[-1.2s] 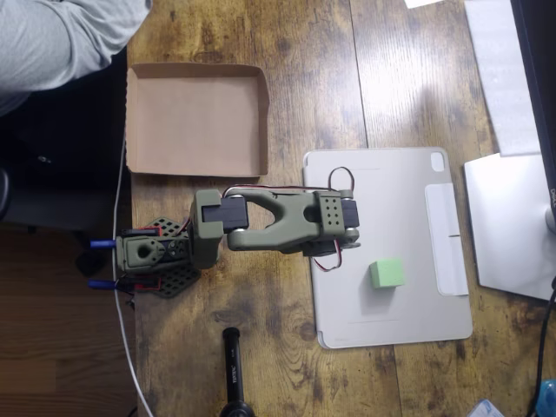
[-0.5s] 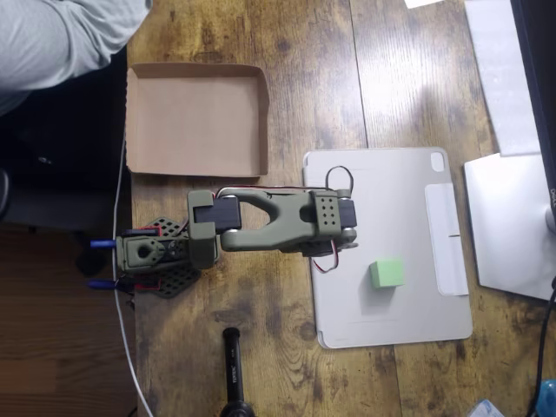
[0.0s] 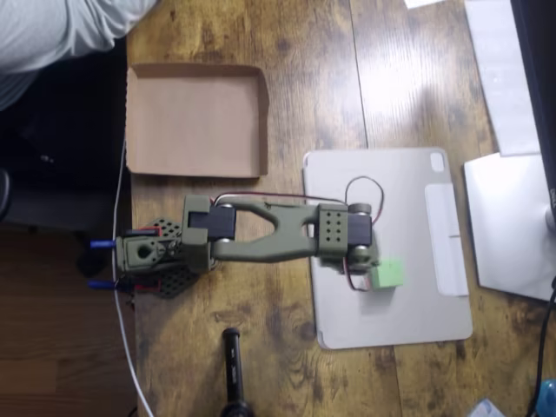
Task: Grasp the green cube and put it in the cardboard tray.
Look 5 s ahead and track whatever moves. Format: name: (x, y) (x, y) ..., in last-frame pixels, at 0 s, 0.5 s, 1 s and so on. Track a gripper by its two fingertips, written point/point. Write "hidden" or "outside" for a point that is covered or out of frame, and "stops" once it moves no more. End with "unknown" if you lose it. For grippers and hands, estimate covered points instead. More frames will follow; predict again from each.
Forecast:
green cube: (387, 274) hidden hidden hidden hidden hidden hidden hidden (238, 124) (214, 151) (225, 151)
gripper: (316, 261)/(324, 261) (353, 262)/(378, 257) (350, 275)/(386, 267) (358, 286)/(397, 279) (359, 280)/(382, 276) (360, 280)/(376, 278) (347, 229)/(361, 226) (285, 161)/(299, 152) (227, 143)/(236, 131) (225, 150)/(238, 132) (255, 172)/(268, 163)

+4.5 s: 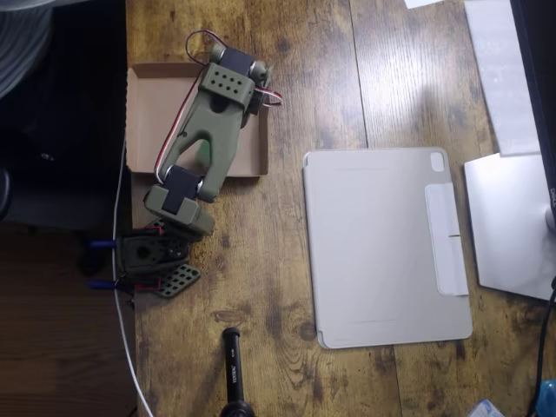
green cube: (214, 151) (225, 151) (229, 151) stops
gripper: (225, 150)/(238, 132) (255, 172)/(268, 163) (263, 235)/(274, 237) (251, 243)/(251, 243) stops

